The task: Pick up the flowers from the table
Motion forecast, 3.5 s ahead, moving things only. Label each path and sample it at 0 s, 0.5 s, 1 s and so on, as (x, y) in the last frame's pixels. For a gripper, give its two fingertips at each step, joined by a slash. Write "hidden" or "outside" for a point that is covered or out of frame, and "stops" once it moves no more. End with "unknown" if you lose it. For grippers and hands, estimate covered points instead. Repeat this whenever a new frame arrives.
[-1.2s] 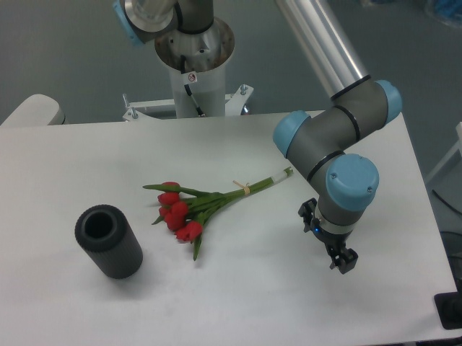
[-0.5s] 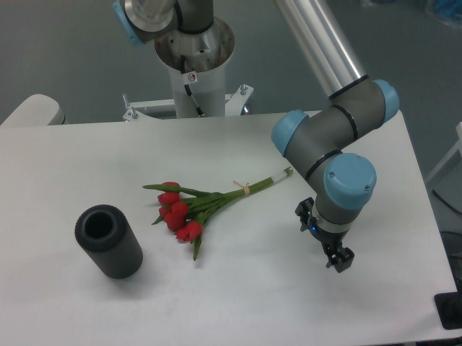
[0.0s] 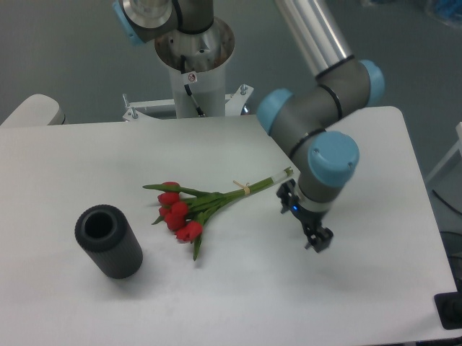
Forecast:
bouquet of red tulips: (209, 203) (209, 203) (209, 204) (208, 204) (212, 205) (235, 213) (269, 235) (290, 249)
gripper: (309, 245)/(287, 212) (260, 212)/(240, 181) (226, 215)/(202, 189) (209, 217)/(193, 197) (210, 211)/(205, 205) (237, 214)/(237, 214) (269, 242)/(269, 242) (291, 256)/(291, 256)

